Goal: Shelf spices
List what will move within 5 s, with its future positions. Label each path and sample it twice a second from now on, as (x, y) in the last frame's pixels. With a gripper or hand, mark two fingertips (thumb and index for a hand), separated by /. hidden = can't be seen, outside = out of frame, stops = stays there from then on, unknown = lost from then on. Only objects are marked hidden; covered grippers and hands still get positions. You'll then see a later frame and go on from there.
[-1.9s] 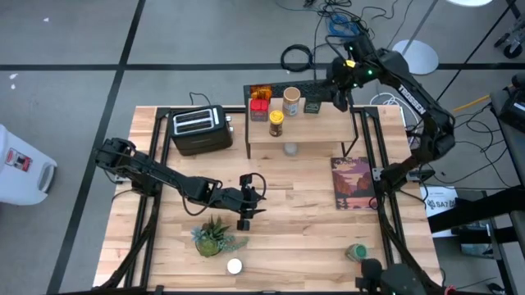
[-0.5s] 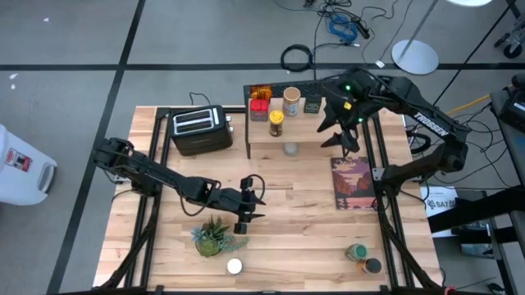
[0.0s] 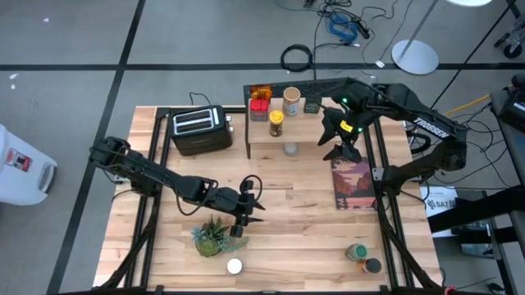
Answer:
white-lidded spice bottle: (235, 265) (235, 265) (235, 265) (235, 265) (235, 265) (235, 265) (235, 265) (235, 265) (235, 265) (235, 263) (238, 255)
robot's left gripper: (265, 210)/(263, 220) (261, 220)/(257, 231) (250, 229)/(240, 248) (241, 239)/(229, 260) (239, 246)/(228, 267) (242, 257)/(230, 278) (243, 257)/(232, 278) (243, 257)/(232, 278) (243, 257)/(233, 276) (241, 262)/(234, 274) (245, 252)/(237, 264)
robot's right gripper: (323, 159)/(319, 147) (325, 171)/(319, 159) (326, 174)/(320, 162) (326, 174)/(320, 162) (326, 177)/(320, 164) (326, 185)/(320, 172) (327, 192)/(320, 178) stops

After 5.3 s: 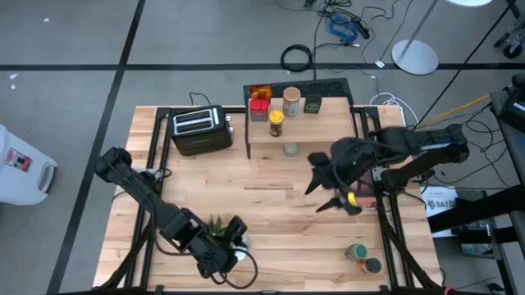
white-lidded spice bottle: (240, 247) (241, 237) (246, 229) (253, 227) (258, 227) (257, 228) (256, 225) stops
robot's left gripper: (247, 247)/(238, 258) (247, 235)/(237, 247) (253, 226)/(243, 238) (258, 224)/(248, 235) (266, 224)/(255, 234) (264, 225)/(253, 235) (264, 224)/(253, 234) (262, 221)/(252, 231) stops
robot's right gripper: (316, 210)/(307, 196) (286, 227)/(278, 212) (274, 234)/(266, 219) (272, 233)/(261, 212) (265, 235)/(255, 215) (260, 238)/(250, 221) (259, 234)/(249, 217) (259, 232)/(249, 214) (260, 232)/(250, 216) (260, 232)/(252, 222) (260, 233)/(253, 224)

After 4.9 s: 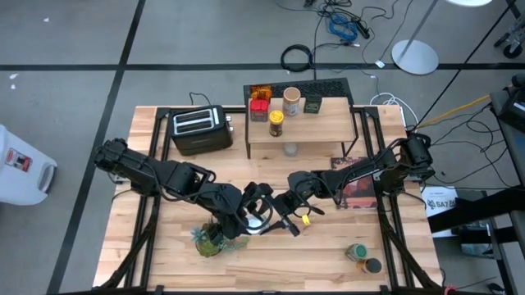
white-lidded spice bottle: (255, 223) (257, 222) (256, 221) (254, 215) (250, 206) (249, 200) (248, 197) (248, 196) (248, 196) (248, 194) (252, 183)
robot's left gripper: (263, 219)/(253, 230) (264, 212)/(253, 228) (261, 203)/(251, 220) (254, 189)/(249, 209) (255, 183)/(253, 203) (251, 184)/(250, 207) (253, 185)/(252, 209) (254, 183)/(254, 206) (254, 187)/(253, 202) (253, 186)/(253, 201) (253, 172)/(253, 188)
robot's right gripper: (260, 233)/(253, 224) (259, 233)/(253, 223) (257, 231)/(251, 221) (252, 223)/(247, 213) (247, 211)/(244, 200) (246, 207)/(244, 196) (245, 204)/(243, 193) (245, 205)/(243, 194) (245, 204)/(243, 193) (245, 204)/(243, 193) (253, 191)/(253, 177)

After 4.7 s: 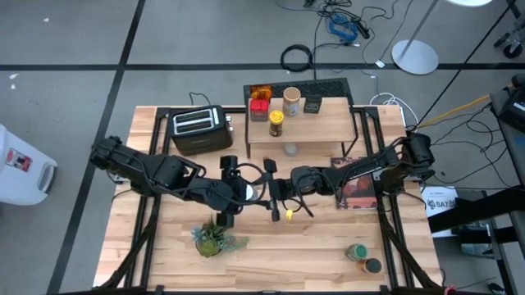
white-lidded spice bottle: (249, 193) (255, 177) (262, 162) (272, 147) (281, 132) (297, 118) (297, 115) (294, 118) stops
robot's left gripper: (252, 182)/(251, 198) (255, 167)/(255, 182) (262, 152)/(263, 167) (270, 136)/(270, 152) (281, 124)/(282, 138) (297, 110)/(298, 124) (300, 105)/(301, 118) (299, 110)/(299, 123) stops
robot's right gripper: (245, 201)/(244, 189) (259, 186)/(259, 173) (269, 186)/(270, 172) (286, 187)/(288, 174) (293, 195)/(296, 182) (300, 200)/(303, 187) (306, 205)/(310, 192) stops

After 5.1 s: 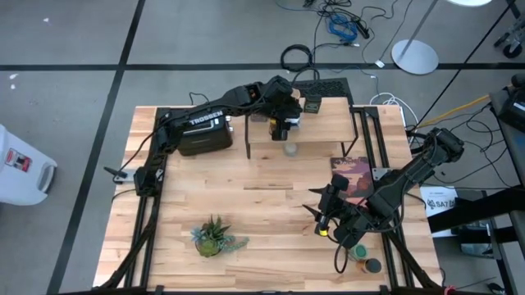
robot's left gripper: (297, 112)/(296, 124) (297, 112)/(296, 124) (297, 111)/(296, 124) (297, 111)/(296, 124) (297, 110)/(296, 124) (298, 109)/(297, 123) (298, 108)/(297, 123) (298, 108)/(297, 124) (302, 102)/(301, 118) (298, 111)/(296, 128) (285, 144)/(279, 162)
robot's right gripper: (304, 203)/(309, 190) (304, 202)/(308, 190) (304, 201)/(308, 190) (304, 202)/(308, 191) (303, 202)/(307, 191) (303, 202)/(307, 191) (303, 202)/(307, 191) (303, 203)/(307, 191) (303, 203)/(307, 192) (302, 205)/(306, 194) (311, 214)/(313, 201)

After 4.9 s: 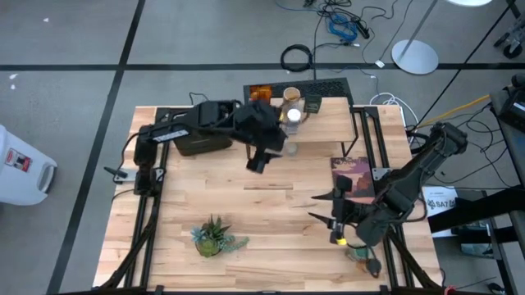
green-lidded spice jar: (356, 252) (356, 252) (356, 252) (356, 252) (356, 252) (356, 252) (356, 252) (354, 252) (350, 248) (346, 243) (346, 243)
passerby's hand: outside outside (72, 34)/(78, 43) (82, 51)/(82, 60) outside outside outside outside outside outside outside
robot's left gripper: (288, 137)/(282, 154) (281, 170)/(274, 188) (281, 185)/(272, 203) (286, 202)/(278, 220) (294, 223)/(287, 239) (304, 228)/(296, 244) (305, 226)/(298, 243) (307, 226)/(300, 243) (312, 228)/(305, 245) (315, 232)/(308, 248) (315, 232)/(309, 248)
robot's right gripper: (309, 211)/(311, 199) (321, 226)/(319, 212) (328, 240)/(324, 227) (348, 255)/(342, 242) (363, 264)/(358, 252) (366, 264)/(362, 252) (363, 257)/(361, 246) (358, 258)/(356, 247) (350, 247)/(349, 235) (359, 241)/(359, 229) (364, 248)/(364, 237)

